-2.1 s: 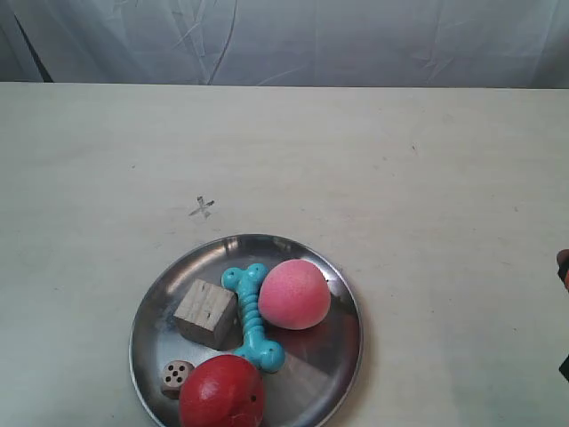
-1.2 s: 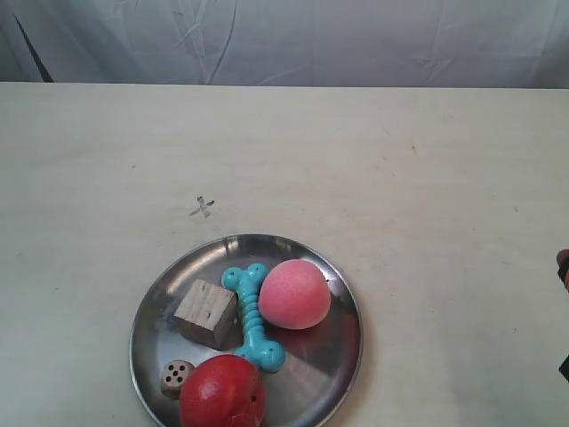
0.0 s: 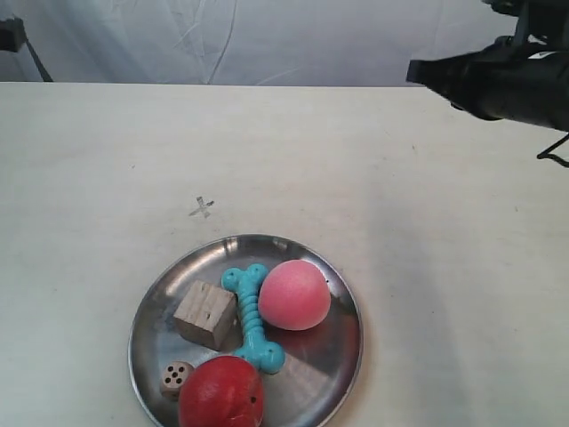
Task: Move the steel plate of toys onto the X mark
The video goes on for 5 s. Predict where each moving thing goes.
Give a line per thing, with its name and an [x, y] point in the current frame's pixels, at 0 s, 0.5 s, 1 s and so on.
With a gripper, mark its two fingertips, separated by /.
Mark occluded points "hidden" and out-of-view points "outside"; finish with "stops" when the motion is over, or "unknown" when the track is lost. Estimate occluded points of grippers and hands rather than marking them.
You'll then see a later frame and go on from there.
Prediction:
robot's left gripper: outside [10, 30]/[10, 30] [76, 221]/[76, 221] [98, 215]/[99, 214] [91, 241]/[125, 239] [124, 283]/[154, 278] [130, 281]/[158, 276] [141, 286]/[169, 283] [137, 288]/[165, 288] [140, 286]/[167, 285] [140, 286]/[168, 285]
robot's right gripper: [448, 86]/[448, 86] outside [433, 102]/[433, 102] [426, 283]/[426, 283] [377, 359]/[409, 373] [369, 327]/[401, 349] [366, 354]/[398, 379] [349, 373]/[385, 393] [349, 371]/[385, 391] [344, 361]/[380, 381] [344, 361]/[380, 381]

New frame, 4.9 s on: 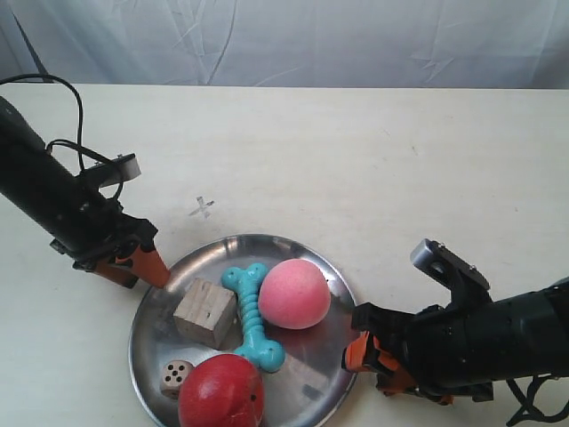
round steel plate: [246, 336] [246, 336] [246, 336] [245, 336] [244, 335] [244, 333] [241, 333] [230, 329] [211, 285] [193, 217] [189, 214]
pink toy peach: [294, 294] [294, 294] [294, 294] [293, 294] [292, 293] [292, 288] [290, 288] [280, 285] [258, 237] [230, 180] [228, 179]
red toy apple: [221, 396] [221, 396] [221, 396] [221, 395] [220, 395] [226, 392] [227, 393] [217, 391] [203, 341] [180, 273] [181, 263]
turquoise toy bone: [252, 318] [252, 318] [252, 318] [250, 317] [249, 316] [250, 311] [247, 312] [237, 308] [219, 260] [196, 201] [194, 199]
wooden cube: [205, 313] [205, 313] [205, 313] [204, 313] [203, 312] [204, 308] [202, 309] [191, 307] [172, 264] [152, 222] [148, 224]
small wooden die: [177, 379] [177, 379] [177, 379] [176, 379] [175, 378] [178, 375] [177, 376] [166, 375] [151, 325] [141, 265] [142, 261]
robot's left gripper: [140, 286]/[168, 285] [140, 282]/[168, 281] [150, 293]/[179, 293] [152, 299]/[181, 300] [153, 302]/[183, 303] [160, 297]/[164, 298] [159, 301]/[163, 302] [148, 303]/[152, 303] [130, 257]/[135, 258] [113, 188]/[120, 190] [107, 202]/[116, 205]
robot's right gripper: [344, 361]/[380, 381] [348, 360]/[383, 380] [343, 362]/[378, 382] [330, 390]/[367, 408] [318, 377]/[350, 391] [336, 376]/[342, 379] [332, 378]/[338, 381] [322, 382]/[328, 386] [301, 309]/[304, 311] [267, 229]/[269, 230] [270, 242]/[273, 243]

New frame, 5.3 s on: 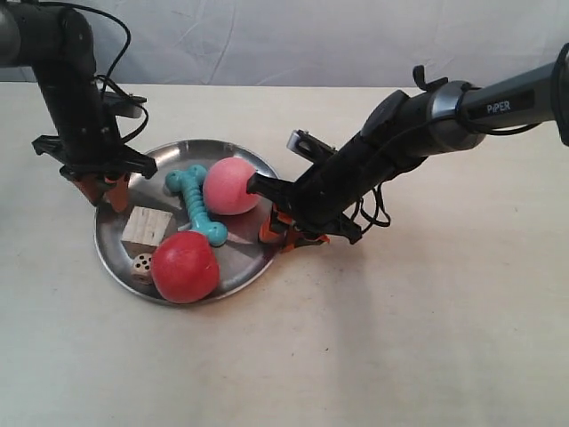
pink toy peach: [231, 186] [240, 175] [233, 166] stops
robot's left gripper: [105, 205]/[127, 210] [87, 205]/[112, 210] [68, 187]/[72, 188] [40, 80]/[40, 80] outside outside outside outside outside outside outside
robot's right gripper: [258, 243]/[278, 251] [261, 247]/[283, 256] [291, 214]/[316, 217] [380, 159]/[381, 159] [422, 187]/[423, 187] [434, 209]/[434, 209] [514, 179]/[514, 179] outside outside stops

